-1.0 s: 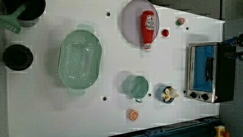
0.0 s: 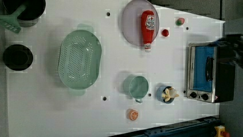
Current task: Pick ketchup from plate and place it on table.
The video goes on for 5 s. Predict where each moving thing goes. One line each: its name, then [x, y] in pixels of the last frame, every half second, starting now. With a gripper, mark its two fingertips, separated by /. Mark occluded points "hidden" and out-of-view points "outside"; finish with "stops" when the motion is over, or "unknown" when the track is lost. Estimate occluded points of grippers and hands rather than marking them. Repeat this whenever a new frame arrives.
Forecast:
red ketchup bottle: [148, 29] [148, 29] [148, 29] [148, 29] [148, 29] [149, 29] [151, 30] [167, 37] [194, 47] [211, 59] [178, 75]
black robot gripper: [206, 45]/[216, 60] [181, 45]/[193, 55] [158, 44]/[171, 49] [148, 33]/[160, 38] [140, 32]/[152, 36] [140, 31]/[152, 33] [143, 29]/[153, 31] [160, 33]/[170, 35] [187, 41]/[198, 45] [203, 53]/[215, 57] [172, 70]/[182, 73]

